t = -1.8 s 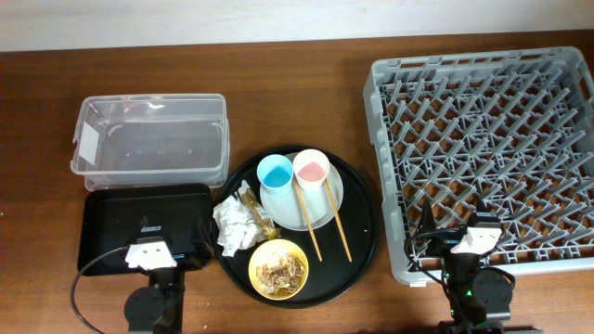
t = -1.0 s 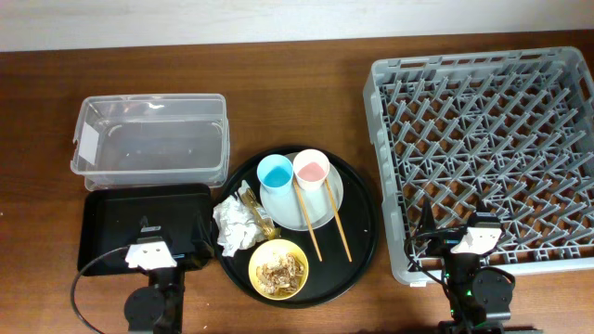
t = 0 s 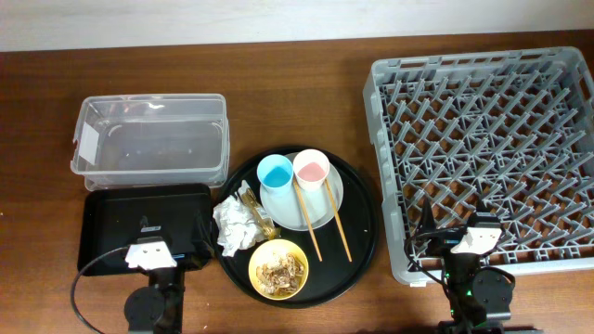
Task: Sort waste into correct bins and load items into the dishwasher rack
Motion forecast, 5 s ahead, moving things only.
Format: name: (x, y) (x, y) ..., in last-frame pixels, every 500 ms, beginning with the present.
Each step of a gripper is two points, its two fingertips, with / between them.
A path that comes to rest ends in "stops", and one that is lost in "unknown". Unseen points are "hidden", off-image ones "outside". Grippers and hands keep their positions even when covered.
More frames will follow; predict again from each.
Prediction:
crumpled white napkin: (239, 223) (239, 223) (239, 223) (239, 223) (239, 223) (239, 223) (239, 223) (239, 223) hidden (180, 140) (181, 148)
robot's left gripper: (147, 217)/(196, 211) (156, 216)/(205, 213) (160, 188)/(212, 185) (219, 215)/(234, 213) (216, 229)/(239, 225) (219, 234)/(243, 230) (226, 237)/(241, 234) (229, 213)/(229, 213) (182, 142)/(182, 142) (159, 149)/(190, 138) (215, 183)/(233, 180)

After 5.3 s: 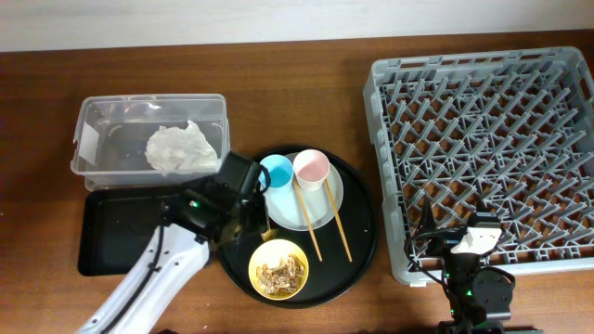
gold wrapper: (257, 210) (257, 210) hidden hidden hidden (147, 243) (147, 243) (147, 243) (147, 242) (123, 196) (113, 145)
robot's left gripper: (241, 217)/(262, 214) (246, 225)/(268, 218) (252, 225)/(269, 219) (254, 217)/(255, 217) (158, 225)/(159, 225) (142, 245)/(166, 220) (137, 242)/(164, 217) (132, 252)/(154, 228) (143, 245)/(151, 236) (111, 187)/(112, 186) (116, 147)/(125, 130)

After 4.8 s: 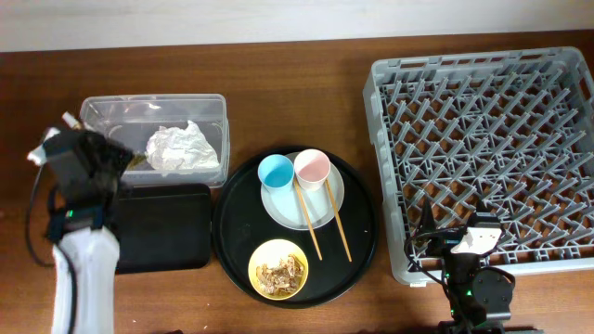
gold wrapper: (105, 141) (125, 152) stops
yellow bowl: (278, 269) (278, 269) (278, 269) (278, 269) (278, 269) (276, 269) (262, 259) (257, 254) hidden (175, 209) (151, 200)
food scraps: (279, 274) (279, 274) (279, 274) (279, 274) (279, 274) (277, 274) hidden hidden hidden (176, 220) (154, 227)
blue cup: (277, 173) (277, 173) (277, 173) (277, 173) (277, 173) (278, 173) (286, 173) stops
pink cup: (312, 169) (312, 169) (312, 169) (312, 169) (312, 169) (314, 170) (322, 175) stops
wooden chopstick: (337, 217) (337, 217) (337, 217) (337, 217) (337, 217) (337, 219) (337, 227) stops
robot's left gripper: (107, 147)/(108, 146) (128, 143)/(141, 122) (241, 227)/(263, 222) (301, 255)/(316, 258) (302, 262)/(312, 264) (298, 261)/(308, 264) (289, 258)/(292, 259) (288, 259)/(288, 259) (271, 228)/(271, 228) (179, 195)/(179, 195) (130, 188)/(130, 188)

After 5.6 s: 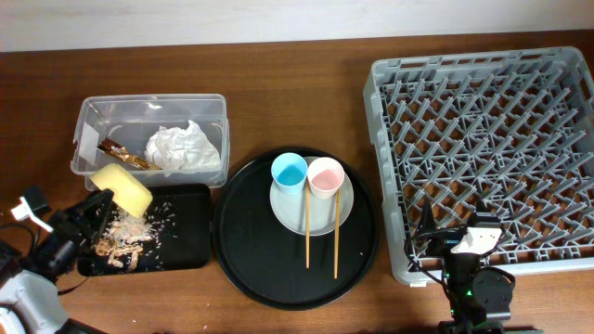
yellow bowl: (122, 189) (122, 186) (122, 186) (142, 186) (193, 189) (267, 232) (277, 245) stops
robot's left gripper: (112, 192)/(112, 192) (110, 190)/(110, 190) (109, 189)/(109, 189) (109, 188)/(109, 188) (182, 182)/(182, 182) (281, 228)/(281, 228) (282, 255)/(303, 258) (265, 185)/(287, 186) (261, 170)/(277, 168) (275, 181)/(282, 180) (274, 176)/(274, 176)

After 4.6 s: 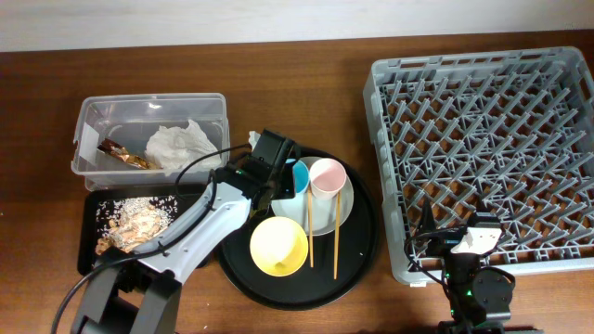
blue cup: (291, 177) (283, 165) (266, 143) (279, 152) (285, 166) (311, 180) (337, 194) (342, 190) (341, 178) (373, 150) (410, 98)
robot's left gripper: (277, 180)/(280, 180) (267, 165)/(267, 165) (247, 143)/(247, 143) (259, 149)/(259, 149) (266, 160)/(266, 160) (312, 177)/(312, 177) (324, 186)/(324, 186) (324, 188)/(324, 188) (320, 175)/(325, 180) (236, 158)/(253, 152) (203, 179)/(249, 163)
robot's right gripper: (427, 200)/(476, 202) (427, 200)/(476, 202) (421, 201)/(469, 201) (397, 217)/(436, 194) (369, 227)/(373, 182) (369, 231)/(368, 186) (356, 229)/(351, 179) (339, 230)/(331, 187) (337, 216)/(333, 181) (363, 157)/(376, 152) (407, 103)/(432, 105)

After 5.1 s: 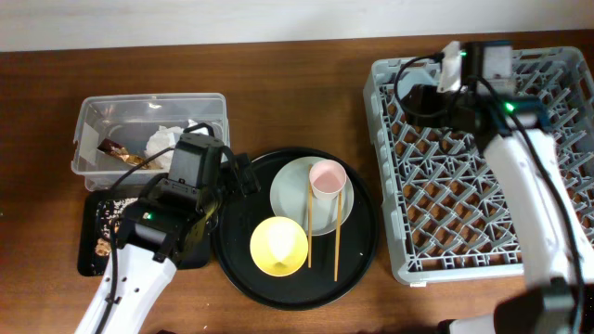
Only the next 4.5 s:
blue cup: (417, 86) (410, 96) (407, 97) (397, 102) (397, 111) stops
pink cup: (328, 179) (328, 179) (328, 179) (328, 179) (328, 179) (328, 179) (331, 180) (305, 144) (297, 140) (307, 164)
robot's left gripper: (203, 180)/(249, 164) (203, 180)/(249, 164) (203, 180)/(249, 164) (203, 180)/(249, 164) (202, 181)/(249, 165) (277, 164)/(298, 160) (313, 178)/(318, 177) (297, 145)/(297, 145) (263, 127)/(263, 127) (287, 147)/(287, 147)
robot's right gripper: (405, 105)/(430, 108) (402, 110)/(426, 111) (400, 109)/(423, 109) (391, 114)/(432, 115) (390, 148)/(434, 151) (391, 160)/(435, 164) (391, 161)/(435, 165) (390, 142)/(434, 144) (350, 164)/(351, 132) (331, 183)/(329, 143)

